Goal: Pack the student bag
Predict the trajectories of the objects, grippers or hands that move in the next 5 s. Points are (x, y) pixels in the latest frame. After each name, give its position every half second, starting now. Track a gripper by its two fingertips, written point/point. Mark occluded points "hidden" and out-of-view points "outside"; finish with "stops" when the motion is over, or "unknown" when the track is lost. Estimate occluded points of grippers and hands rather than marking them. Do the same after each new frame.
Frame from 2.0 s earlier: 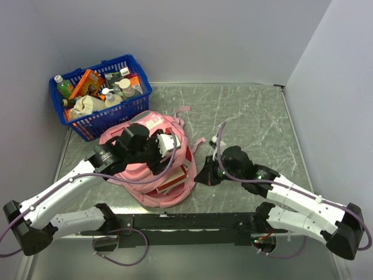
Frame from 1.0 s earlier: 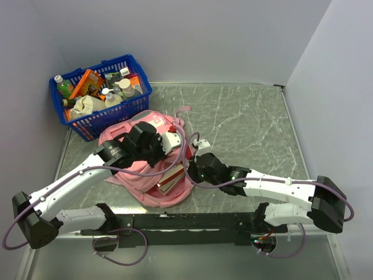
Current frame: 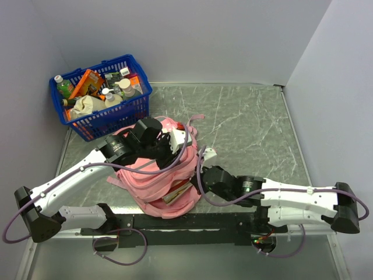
pink backpack: (157, 166) (157, 166) (157, 165) (159, 164) (160, 163) (160, 159) (161, 157) (163, 155) stops
red and white book: (172, 186) (172, 189) (170, 189) (174, 184) (177, 179) hidden hidden hidden hidden hidden hidden
robot's left gripper: (179, 158)/(181, 163) (176, 157)/(180, 170) (174, 168)/(174, 168) (175, 163)/(175, 163) (188, 150)/(191, 164) (145, 145)/(149, 156) (141, 143)/(146, 154) (148, 148)/(153, 158) (154, 146)/(159, 158) (152, 145)/(157, 156) (149, 145)/(155, 156)
robot's right gripper: (191, 179)/(191, 179) (191, 193)/(191, 193) (181, 188)/(181, 188) (183, 175)/(183, 175) (196, 184)/(197, 183) (154, 205)/(170, 192) (174, 209)/(175, 208) (193, 197)/(204, 192) (179, 208)/(193, 200) (173, 202)/(187, 198) (169, 195)/(180, 192)

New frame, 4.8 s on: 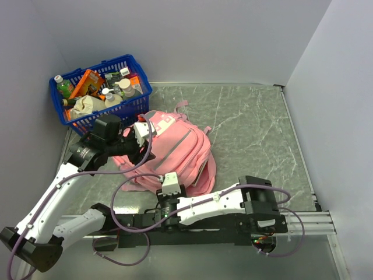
pink backpack: (164, 153) (164, 153) (165, 155) (166, 157) (167, 158) (166, 157) (166, 156) (166, 156) (166, 158) (167, 161) (169, 163)
robot's left gripper: (150, 145)/(156, 157) (149, 144)/(155, 156) (152, 149)/(156, 161) (157, 178)/(156, 192) (160, 190)/(157, 205) (169, 185)/(168, 197) (171, 186)/(171, 191) (172, 186)/(172, 186) (170, 193)/(170, 193) (172, 194)/(172, 194) (171, 184)/(168, 200)
robot's right gripper: (170, 198)/(183, 195) (174, 194)/(178, 193) (180, 199)/(182, 199) (180, 197)/(181, 196) (178, 196)/(178, 196) (179, 197)/(180, 196) (179, 198)/(180, 197) (181, 198)/(182, 197) (187, 199)/(188, 199) (195, 202)/(195, 202) (203, 202)/(204, 202)

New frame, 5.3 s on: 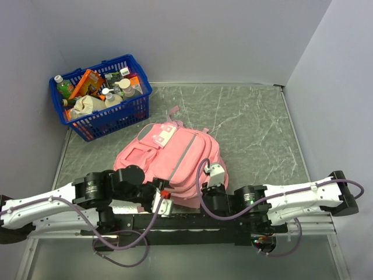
robot's left gripper: (174, 189)/(170, 205) (180, 209)/(176, 220) (182, 184)/(182, 203) (183, 188)/(183, 190) (180, 181)/(180, 203) (167, 174)/(169, 188) (174, 170)/(176, 194) (178, 175)/(178, 185) (170, 159)/(176, 182) (173, 168)/(174, 189) (177, 182)/(177, 182)
robot's right gripper: (202, 198)/(203, 198) (194, 192)/(195, 191) (194, 193)/(194, 192) (194, 198)/(194, 198) (189, 195)/(189, 194) (185, 194)/(185, 194) (187, 195)/(188, 195) (189, 197)/(189, 196) (189, 201)/(190, 201) stops

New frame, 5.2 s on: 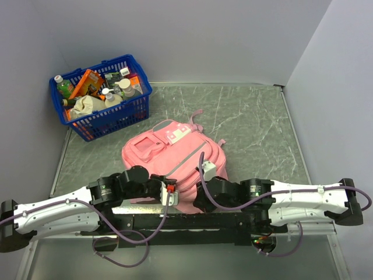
pink backpack: (174, 164) (175, 164) (176, 164) (176, 163) (175, 162) (175, 161) (175, 161) (173, 161) (169, 161) (165, 162) (152, 160)
robot's left gripper: (176, 182)/(176, 182) (173, 179)/(173, 179) (172, 162)/(170, 180) (175, 188)/(170, 205) (177, 192)/(174, 206) (181, 187)/(180, 200) (182, 190)/(182, 190) (177, 188)/(177, 188) (171, 187)/(171, 187) (153, 180)/(153, 180) (127, 176)/(127, 176)
robot's right gripper: (195, 203)/(195, 203) (201, 204)/(202, 204) (199, 204)/(200, 204) (195, 202)/(196, 202) (195, 202)/(196, 202) (194, 202)/(194, 201) (193, 202)/(194, 201) (195, 197)/(195, 196) (196, 192)/(197, 192) (201, 182)/(201, 182) (196, 169)/(196, 169)

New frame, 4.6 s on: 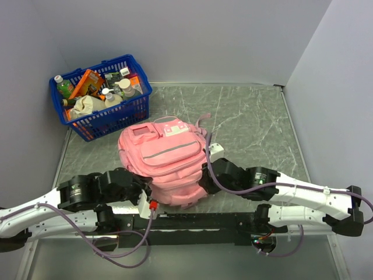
pink backpack: (164, 162) (151, 160) (150, 159) (170, 163) (173, 168) (174, 169) (174, 169) (173, 168) (173, 167) (173, 164) (174, 162)
robot's left gripper: (151, 180)/(151, 180) (125, 176)/(125, 176) (120, 175)/(119, 176) (148, 160)/(144, 176) (177, 163)/(174, 189) (190, 185)/(185, 208) (193, 188)/(189, 210) (191, 191)/(187, 215) (190, 194)/(190, 195) (188, 192)/(188, 192) (185, 188)/(185, 192)
robot's right gripper: (201, 182)/(201, 181) (195, 169)/(196, 169) (196, 157)/(197, 157) (213, 173)/(213, 173) (204, 195)/(204, 195) (202, 198)/(202, 197) (201, 199)/(201, 198) (201, 198)/(202, 198) (201, 199)/(202, 198) (210, 186)/(210, 185) (212, 174)/(212, 174)

